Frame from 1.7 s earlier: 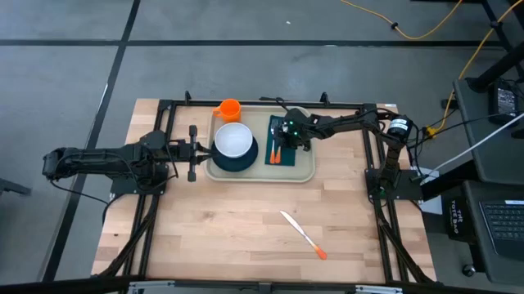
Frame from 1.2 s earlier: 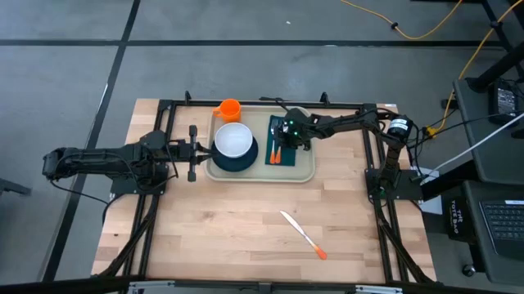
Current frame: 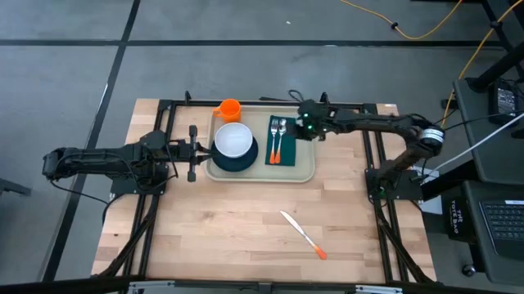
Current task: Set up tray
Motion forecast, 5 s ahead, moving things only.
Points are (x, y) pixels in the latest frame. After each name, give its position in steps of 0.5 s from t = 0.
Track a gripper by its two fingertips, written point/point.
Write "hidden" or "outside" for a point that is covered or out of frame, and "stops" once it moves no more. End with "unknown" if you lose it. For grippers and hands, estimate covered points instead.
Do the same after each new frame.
robot's left gripper: (220, 154)/(220, 154) (220, 154)/(220, 154) (219, 159)/(219, 159) (226, 170)/(226, 170) (227, 180)/(227, 180) (228, 189)/(228, 189) stops
robot's right gripper: (290, 137)/(293, 138) (303, 139)/(306, 138) (295, 180)/(297, 177) (293, 205)/(293, 205) (295, 227)/(295, 227) (312, 259)/(312, 259) (326, 262)/(326, 262) (327, 261)/(327, 261) (323, 258)/(323, 258) stops

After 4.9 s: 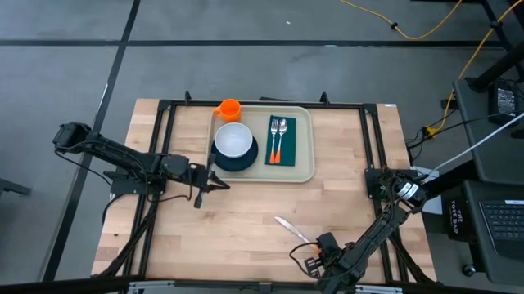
robot's left gripper: (230, 188)/(230, 188) (230, 188)/(230, 189) (230, 188)/(229, 191) (231, 192)/(232, 198) (230, 194)/(231, 200) (240, 201)/(242, 207) (254, 208)/(258, 213) (263, 217)/(268, 221) (266, 214)/(270, 218) (263, 213)/(268, 217) (261, 208)/(268, 211)
robot's right gripper: (325, 256)/(325, 256) (323, 254)/(323, 254) (319, 250)/(320, 250) stops

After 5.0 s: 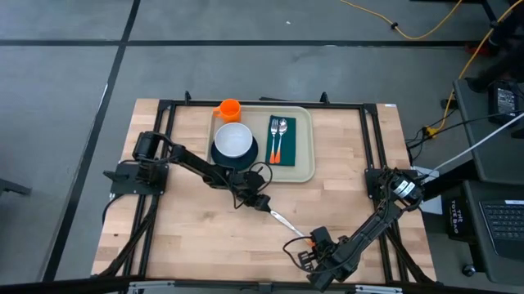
robot's left gripper: (261, 208)/(268, 211) (262, 210)/(268, 213) (263, 211)/(270, 214) (264, 214)/(270, 218) (271, 217)/(274, 221) (267, 221)/(268, 225) (262, 211)/(260, 218) (262, 209)/(259, 216) (261, 209)/(258, 216) (261, 211)/(259, 218) (259, 213)/(257, 219)

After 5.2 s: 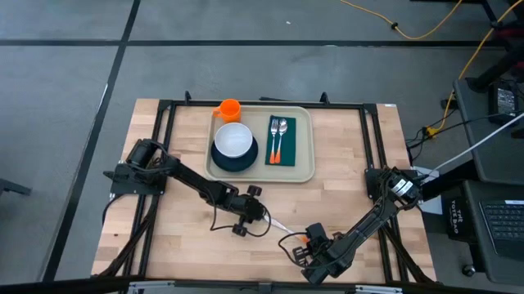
robot's right gripper: (313, 246)/(313, 246) (313, 246)/(313, 246) (311, 244)/(311, 244) (309, 240)/(311, 239) (305, 230)/(307, 229) (300, 226)/(302, 225) (288, 228)/(290, 226) (286, 232)/(291, 223) (286, 235)/(292, 223) (284, 235)/(289, 223) (284, 231)/(289, 219)

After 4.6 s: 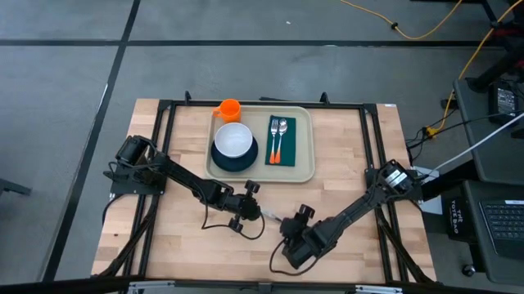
orange-handled knife: (283, 222) (283, 222) (283, 222) (283, 222) (283, 222) (283, 220) (283, 215) (277, 201) (267, 178) (272, 170) (284, 161)
robot's left gripper: (259, 208)/(259, 209) (259, 208)/(259, 209) (258, 211)/(258, 211) (258, 210)/(258, 211) (259, 209)/(257, 214) (253, 204)/(251, 208) (238, 194)/(238, 194) (223, 188)/(223, 188) stops
robot's right gripper: (284, 233)/(290, 221) (285, 231)/(289, 220) (286, 229)/(289, 223) (288, 228)/(289, 226) (288, 229)/(288, 227) (287, 227)/(288, 225) (289, 221)/(290, 220) (280, 210)/(281, 209) (274, 185)/(276, 184) (279, 182)/(281, 180) (283, 177)/(285, 175)

